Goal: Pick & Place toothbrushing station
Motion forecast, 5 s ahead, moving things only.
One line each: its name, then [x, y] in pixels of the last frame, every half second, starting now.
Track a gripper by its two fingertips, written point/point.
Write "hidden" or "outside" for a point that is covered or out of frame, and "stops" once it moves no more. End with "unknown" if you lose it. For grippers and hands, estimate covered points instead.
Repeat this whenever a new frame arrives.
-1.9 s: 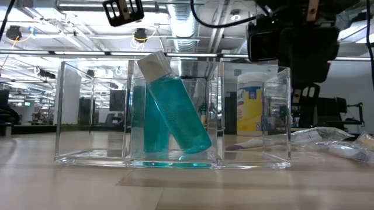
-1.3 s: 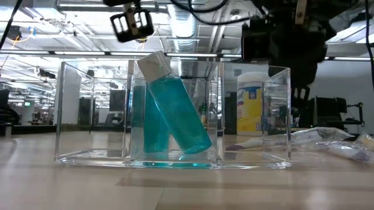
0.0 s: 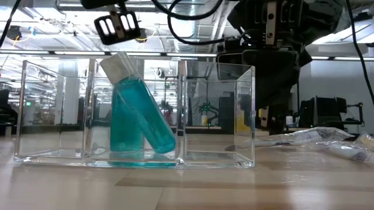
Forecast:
clear acrylic organizer: [136, 113] [136, 113] [136, 113] [135, 113] [135, 113] [136, 114] [141, 115] [158, 117] [170, 119] stops
blue mouthwash bottle: [140, 103] [140, 103] [140, 103] [140, 103] [140, 103] [142, 104] [150, 106] [167, 110] [176, 112] [182, 112] [182, 113]
blue mouthwash bottle: [127, 107] [127, 107] [127, 107] [127, 107] [127, 107] [128, 108] [132, 109] [147, 111] [158, 112] stops
robot's left gripper: outside [106, 23]/[106, 23] [115, 35]/[115, 35] [118, 36]/[118, 36] [110, 44]/[110, 44] [97, 55]/[97, 55] [134, 65]/[134, 65] [154, 73]/[154, 73] [172, 82]/[172, 82] [193, 78]/[193, 78] [194, 80]/[194, 80]
robot's right gripper: [248, 105]/[248, 105] [248, 101]/[248, 101] [245, 100]/[245, 100] [243, 99]/[243, 99] [246, 99]/[246, 99] [244, 96]/[244, 96] [242, 95]/[242, 95] [241, 92]/[241, 92] [238, 89]/[238, 89] [235, 84]/[235, 84] [234, 84]/[234, 84]

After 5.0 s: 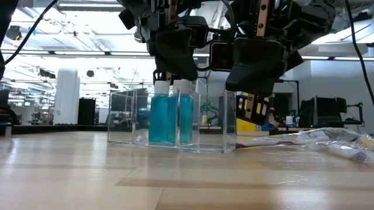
wrapped purple toothbrush: [293, 139] [291, 139] [291, 139] [291, 139] [291, 139] [291, 139] [289, 136] [284, 112] [294, 68] [238, 23] [210, 9]
wrapped dark-tipped toothbrush: [342, 151] [342, 151] [342, 151] [342, 151] [342, 151] [342, 151] [340, 150] [331, 146] [324, 145] stops
robot's left gripper: [194, 80]/[194, 80] [196, 69]/[196, 69] [189, 13]/[189, 13] outside outside [130, 5]/outside [135, 15]/[138, 3] [137, 18]/[140, 6] [139, 15]/[141, 3] [143, 5]/outside outside
robot's right gripper: [234, 84]/[234, 84] [216, 70]/[216, 70] [207, 5]/[207, 5] [278, 63]/[280, 64] [282, 93]/[302, 108] [291, 117]/[312, 127] [309, 118]/[334, 127] [299, 142]/[303, 144] [266, 77]/[266, 77] [232, 5]/[232, 5] outside

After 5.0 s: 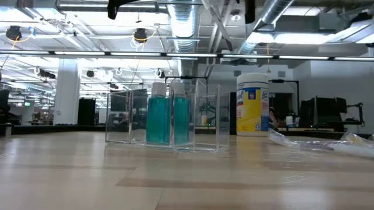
wrapped purple toothbrush: [210, 9] [195, 20] [183, 63] [190, 74] [190, 84] [196, 95] [200, 100] stops
wrapped orange toothbrush: [360, 141] [360, 141] [360, 141] [360, 141] [360, 141] [360, 141] [360, 141] [360, 141] [360, 140] [361, 139] [339, 133]
robot's left gripper: outside outside outside outside outside outside outside [157, 9]/outside [163, 19]/[165, 7] [163, 20]/[164, 9] [162, 22]/[163, 11]
robot's right gripper: outside outside [174, 22]/[174, 22] [177, 36]/[177, 36] [173, 20]/[178, 35] outside [303, 52]/[314, 63] [326, 94]/[345, 102] [354, 126]/outside [369, 157]/outside [344, 142]/[345, 143]

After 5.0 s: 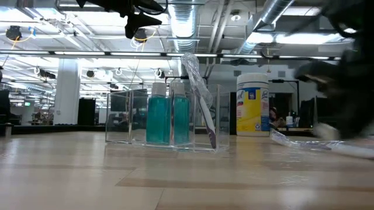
wrapped orange toothbrush: [339, 133] [290, 68] [238, 30] [215, 50] [206, 79] [205, 93] [201, 97] stops
wrapped dark-tipped toothbrush: [325, 146] [315, 146] stops
robot's right gripper: [344, 142]/[345, 143] [279, 68]/[279, 68] [241, 19]/[241, 20] [210, 34]/[210, 34] [203, 62]/[203, 62] [203, 41]/[204, 45] [204, 17]/[207, 36] outside [275, 60]/[284, 69] [302, 106]/[316, 112] [315, 131]/[335, 134]

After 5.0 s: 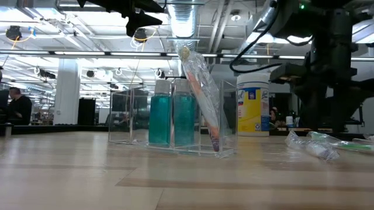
wrapped green toothbrush: [344, 143] [345, 144] [323, 132] [252, 72] [225, 20] [213, 23] [213, 51] [211, 82] [205, 82] [200, 82] [198, 82]
wrapped dark-tipped toothbrush: [313, 146] [313, 146] [302, 146] [261, 143] stops
robot's left gripper: [162, 22]/[164, 12] [162, 23]/[164, 13] [162, 23]/[164, 13] [162, 23]/[164, 13] [161, 27]/[163, 17] [160, 38]/[162, 29] [160, 37]/[163, 27] [160, 38]/[162, 29] [159, 39]/[162, 30] [159, 39]/[162, 30] [162, 43]/[165, 33]
robot's right gripper: [315, 131]/[335, 134] [327, 147]/[347, 149] [303, 145]/[303, 145] [248, 62]/[248, 62] [230, 4]/[230, 4] [216, 0]/[216, 0] [216, 23]/[216, 23] [209, 64]/[209, 64] [206, 45]/[209, 65] [235, 6]/[237, 44] [275, 38]/[284, 61]

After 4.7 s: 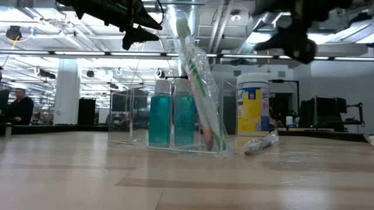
wrapped dark-tipped toothbrush: [261, 143] [261, 143] [261, 143] [261, 143] [261, 143] [261, 144] [260, 144] [253, 140] [224, 113] [203, 61] [192, 41]
robot's left gripper: [159, 38]/[162, 29] [168, 55]/[171, 45] [171, 78]/[175, 68] [169, 80]/[173, 71] [168, 81]/[171, 72] [168, 80]/[171, 71] [167, 80]/[170, 71] [167, 81]/[169, 72] [167, 81]/[169, 72] [168, 79]/[171, 70] [175, 40]/[174, 28]
robot's right gripper: [253, 18]/[257, 48] [269, 38]/[279, 60] [262, 77]/[282, 92] [249, 112]/[272, 125] [255, 125]/[280, 136] [255, 128]/[268, 134] [262, 135]/[287, 144] [264, 145]/[267, 147] [233, 118]/[233, 118] [212, 61]/[212, 61] [200, 45]/[200, 45]

